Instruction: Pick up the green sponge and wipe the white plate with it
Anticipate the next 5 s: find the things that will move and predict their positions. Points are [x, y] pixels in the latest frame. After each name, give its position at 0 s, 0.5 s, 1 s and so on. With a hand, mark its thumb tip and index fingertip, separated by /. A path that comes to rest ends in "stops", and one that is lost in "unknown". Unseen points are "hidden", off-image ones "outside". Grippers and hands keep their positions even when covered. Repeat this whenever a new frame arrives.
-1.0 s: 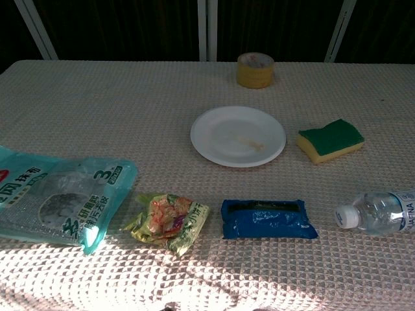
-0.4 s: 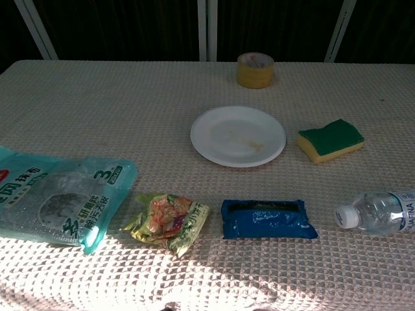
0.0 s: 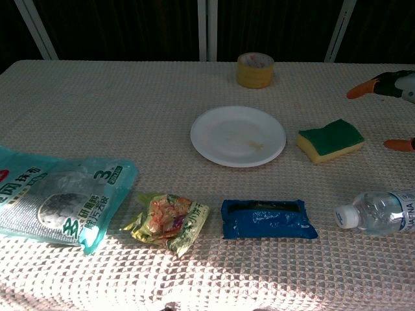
green and yellow sponge: [331, 141] [327, 139] [326, 141] [324, 121] [259, 116] [258, 131] [267, 124] [272, 126] [261, 133] [249, 119] [250, 115]
right robot hand: [385, 144]/[348, 97] [339, 152]/[310, 120] [334, 152]/[311, 128] [330, 132]/[309, 112] [266, 117]/[244, 111] [265, 129]/[244, 125] [274, 125]/[254, 119] [279, 126]/[259, 121] [268, 133]/[247, 128] [255, 120]/[237, 114] [257, 115]/[239, 110]

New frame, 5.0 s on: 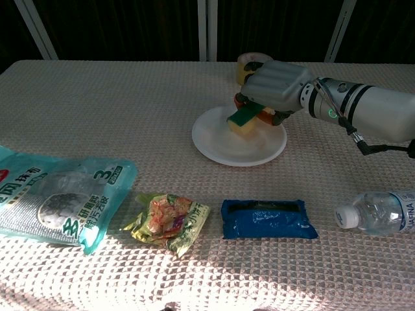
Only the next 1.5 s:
green and yellow sponge: [250, 115] [260, 123] [274, 112] [326, 121]
right robot hand: [257, 115]/[239, 110] [266, 122]/[247, 117] [280, 112]/[262, 107] [333, 124]/[313, 116]

